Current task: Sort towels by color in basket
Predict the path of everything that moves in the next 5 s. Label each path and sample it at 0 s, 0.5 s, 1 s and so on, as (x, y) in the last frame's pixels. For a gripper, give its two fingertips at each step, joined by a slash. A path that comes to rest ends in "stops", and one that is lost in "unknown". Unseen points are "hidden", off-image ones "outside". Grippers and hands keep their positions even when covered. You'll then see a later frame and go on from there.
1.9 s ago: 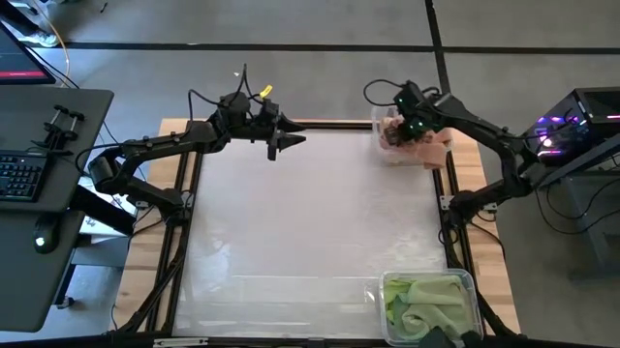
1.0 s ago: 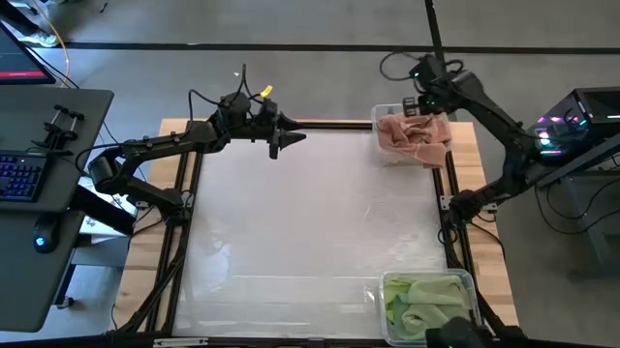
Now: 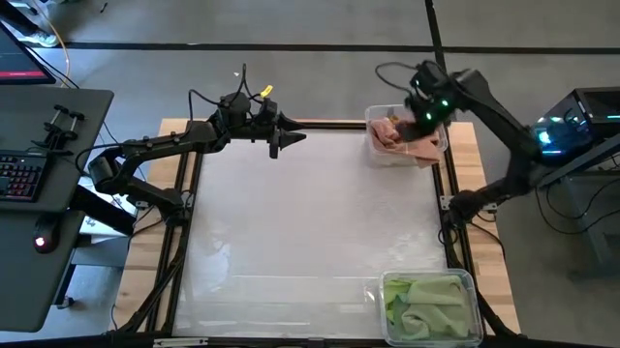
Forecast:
pink towel: (406, 140) (406, 140) (406, 139) (406, 139) (405, 138) (406, 136) (405, 135) (406, 136) (408, 133) (410, 130) (412, 129)
robot's right gripper: (406, 139)/(406, 139) (420, 171)/(420, 171) (414, 129)/(414, 129) (406, 133)/(406, 133) (426, 156)/(426, 156) (413, 138)/(413, 138) (408, 128)/(408, 128) (392, 134)/(392, 134) (411, 121)/(411, 121) (409, 142)/(409, 142) (398, 181)/(398, 181)

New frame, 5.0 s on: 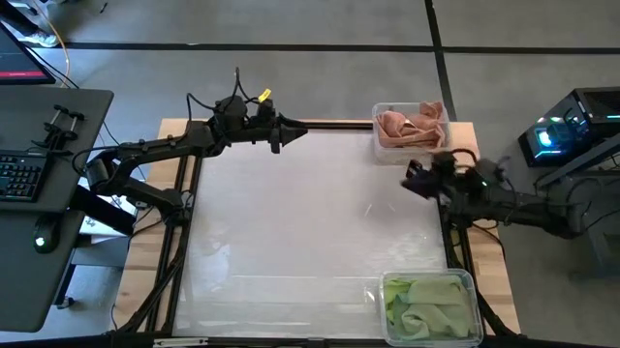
robot's left gripper: (306, 125)/(308, 131) (304, 130)/(307, 134) (304, 133)/(307, 135) (304, 133)/(307, 135) (303, 137)/(306, 140) (303, 137)/(306, 145) (295, 133)/(298, 141) (267, 165)/(263, 179) (228, 185)/(224, 200) (240, 199)/(238, 213) (244, 201)/(242, 214)
robot's right gripper: (398, 181)/(398, 181) (427, 219)/(427, 219) (393, 207)/(393, 207) (390, 201)/(390, 201) stops

